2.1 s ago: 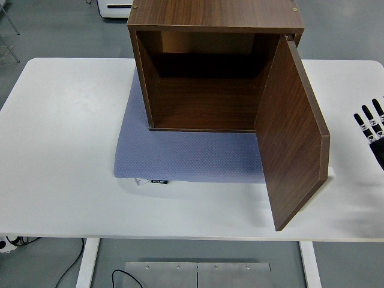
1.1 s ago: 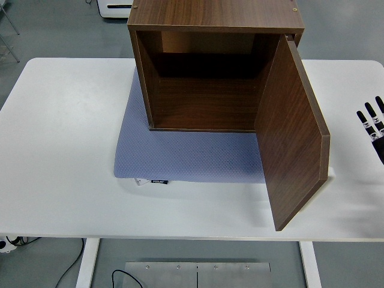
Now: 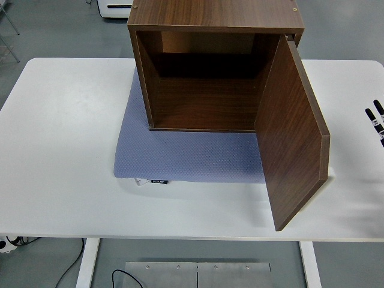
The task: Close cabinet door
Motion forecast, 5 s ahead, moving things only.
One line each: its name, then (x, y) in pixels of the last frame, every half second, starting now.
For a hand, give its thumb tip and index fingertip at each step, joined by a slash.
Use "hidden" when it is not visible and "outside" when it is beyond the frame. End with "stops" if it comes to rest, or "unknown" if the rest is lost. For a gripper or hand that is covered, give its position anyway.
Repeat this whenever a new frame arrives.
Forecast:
brown wooden cabinet door with white handle: (292, 133) (292, 133) (292, 133) (292, 133) (292, 133) (292, 133) (292, 133) (291, 133) (290, 133) (284, 133) (274, 133)
black and white five-fingered robot hand: (383, 119)/(383, 92) (382, 119)/(382, 93) (381, 119)/(379, 95) (372, 134)/(369, 109) (369, 143)/(365, 116) (360, 155)/(355, 126) (346, 163)/(339, 131) (327, 177)/(315, 141) (311, 188)/(299, 151) (298, 190)/(284, 152) (284, 185)/(269, 151)

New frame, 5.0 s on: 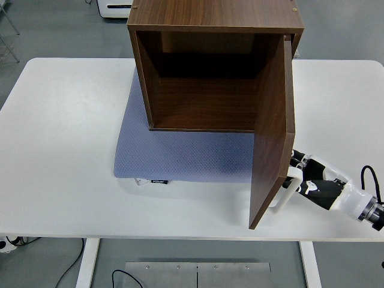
brown wooden cabinet door with white handle: (274, 133) (256, 130) (246, 125) (238, 121) (233, 117) (227, 112) (223, 106) (219, 101) (217, 98) (216, 95) (215, 93)
black and white five-fingered robot hand: (284, 185)/(269, 151) (273, 192)/(254, 156) (261, 195)/(243, 157) (253, 190)/(231, 152) (248, 183)/(227, 146) (243, 173)/(224, 135) (237, 163)/(220, 124) (234, 150)/(218, 109) (226, 147)/(209, 106) (221, 138)/(203, 96) (217, 130)/(201, 88)

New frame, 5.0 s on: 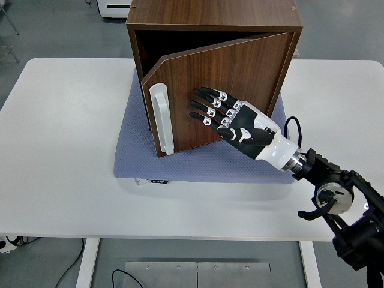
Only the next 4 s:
brown wooden cabinet door with white handle: (215, 94) (214, 88) (214, 83) (214, 82) stops
black and white five-fingered robot hand: (217, 131)/(200, 89) (217, 114)/(203, 75) (211, 107)/(196, 66) (202, 96)/(188, 56) (202, 79)/(195, 45) (217, 92)/(206, 53) (254, 110)/(241, 68) (296, 114)/(288, 75) (330, 115)/(324, 83)

